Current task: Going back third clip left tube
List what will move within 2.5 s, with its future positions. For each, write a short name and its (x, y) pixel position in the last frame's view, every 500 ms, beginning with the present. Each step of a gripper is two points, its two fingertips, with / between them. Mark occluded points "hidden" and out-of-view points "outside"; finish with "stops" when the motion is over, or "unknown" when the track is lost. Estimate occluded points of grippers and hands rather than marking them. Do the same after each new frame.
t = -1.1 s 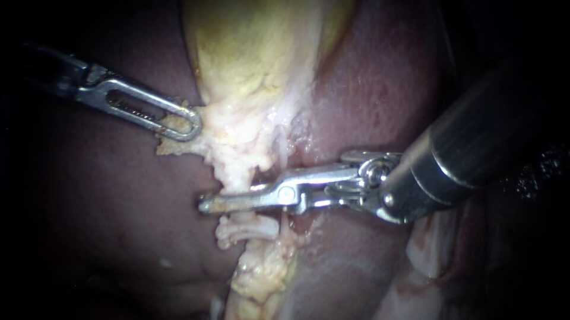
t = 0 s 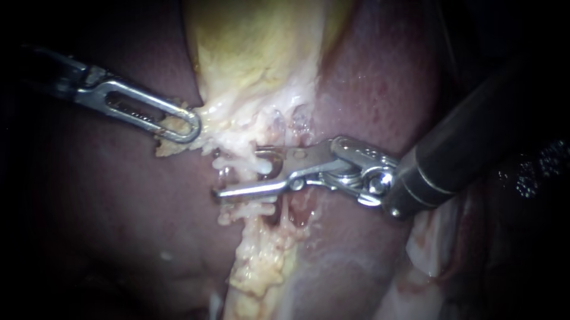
white surgical clip: (243, 165) (242, 169) (240, 173) (239, 176) (244, 176) (249, 175)
left gripper: (200, 130)/(197, 134) (198, 130)/(194, 134) (196, 130)/(192, 134) (195, 129)/(192, 133) (208, 128)/(204, 133) (224, 129)/(220, 133)
right gripper: (216, 153)/(215, 193) (244, 152)/(243, 197) (275, 154)/(277, 203) (313, 159)/(315, 212) (326, 159)/(329, 213) (327, 160)/(330, 213)

